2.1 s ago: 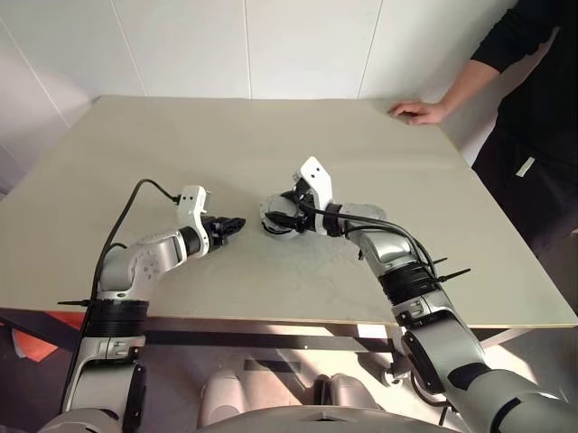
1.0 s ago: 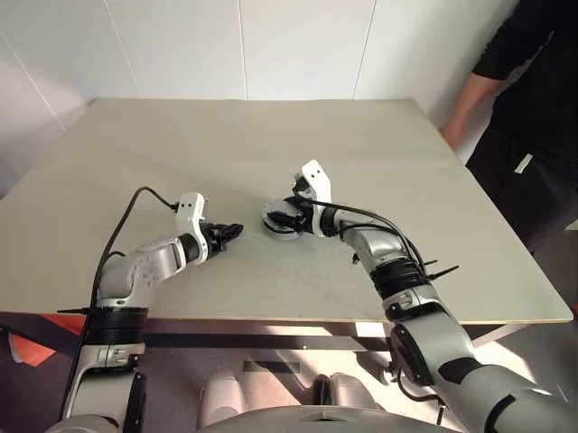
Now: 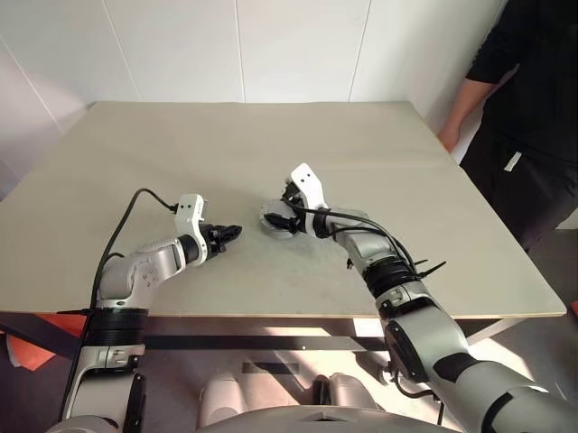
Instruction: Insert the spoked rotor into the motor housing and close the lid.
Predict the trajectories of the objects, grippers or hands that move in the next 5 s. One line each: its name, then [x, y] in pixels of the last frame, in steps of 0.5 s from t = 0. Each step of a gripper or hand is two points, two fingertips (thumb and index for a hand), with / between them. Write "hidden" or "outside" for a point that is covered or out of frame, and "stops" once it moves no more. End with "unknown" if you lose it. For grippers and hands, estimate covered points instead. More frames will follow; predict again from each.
human hand: [449, 153]/[441, 151] [453, 157]/[445, 154] [456, 159]/[448, 155] [456, 156]/[449, 153] [455, 156]/[448, 152] [455, 158]/[448, 154] [456, 158]/[449, 155] stops

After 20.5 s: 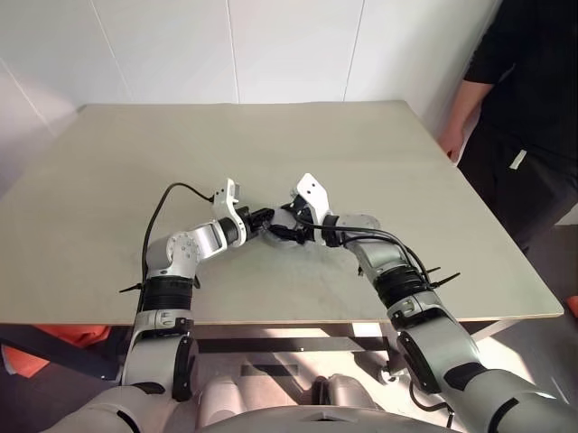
grey round lid: [282, 224] [287, 224] [291, 224] [292, 224] [293, 225] [292, 222] [289, 219] [266, 170] [258, 176] [250, 183] [251, 187]
grey motor housing: [282, 229] [287, 229] [291, 229] [292, 229] [293, 230] [292, 227] [289, 224] [266, 173] [258, 180] [250, 187] [251, 191]
left gripper: [275, 210]/[273, 215] [275, 213]/[274, 218] [276, 216]/[275, 221] [277, 218]/[275, 223] [276, 219]/[275, 224] [271, 220]/[269, 225] [268, 221]/[266, 226] [226, 181]/[225, 188] [234, 170]/[231, 182] [242, 158]/[237, 176] [246, 169]/[242, 183]
right gripper: [267, 227]/[280, 207] [269, 219]/[284, 197] [269, 209]/[289, 184] [294, 219]/[306, 211] [307, 226]/[317, 236] [275, 214]/[287, 233] [278, 216]/[284, 227] [256, 165]/[263, 177] [248, 172]/[255, 183] [239, 180]/[247, 189] [241, 177]/[250, 191]
human hand: [454, 162]/[444, 158] [461, 164]/[452, 159] [467, 165]/[458, 160] [468, 165]/[459, 160] [469, 165]/[460, 160] [471, 166]/[462, 161] [473, 165]/[463, 160] stops

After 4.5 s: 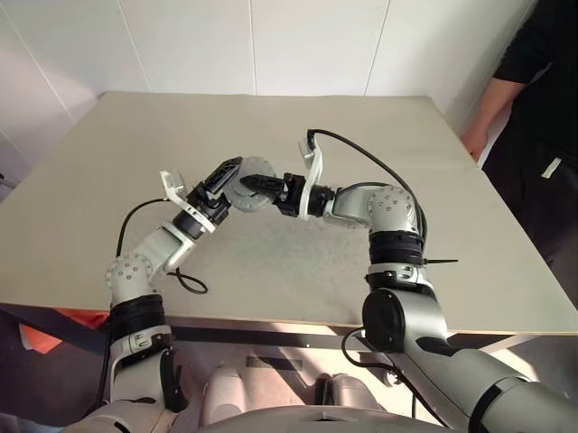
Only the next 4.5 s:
grey round lid: [250, 183] [251, 187] [252, 192] [214, 202] [174, 216] [182, 213] [176, 215] [171, 217] stops
grey motor housing: [250, 187] [251, 191] [252, 197] [215, 207] [175, 220] [183, 217] [177, 220] [172, 222] stops
left gripper: [242, 158]/[237, 176] [246, 169]/[242, 183] [245, 177]/[243, 188] [179, 187]/[177, 197] [104, 202]/[102, 210] [86, 190]/[83, 196] [168, 212]/[154, 206] [250, 234]/[226, 216] [247, 226]/[221, 209] [255, 215]/[230, 197]
right gripper: [239, 180]/[247, 189] [241, 177]/[250, 191] [243, 172]/[254, 194] [248, 175]/[257, 190] [251, 178]/[259, 187] [263, 188]/[272, 192] [287, 211]/[298, 200] [311, 233]/[325, 207] [308, 224]/[324, 198] [326, 217]/[345, 193]
human hand: [475, 161]/[467, 156] [473, 161]/[465, 156] [471, 161]/[463, 155] [465, 161]/[457, 156] [457, 161]/[450, 156] [494, 195]/[486, 187] [534, 251]/[528, 241] [573, 307]/[570, 294] outside outside

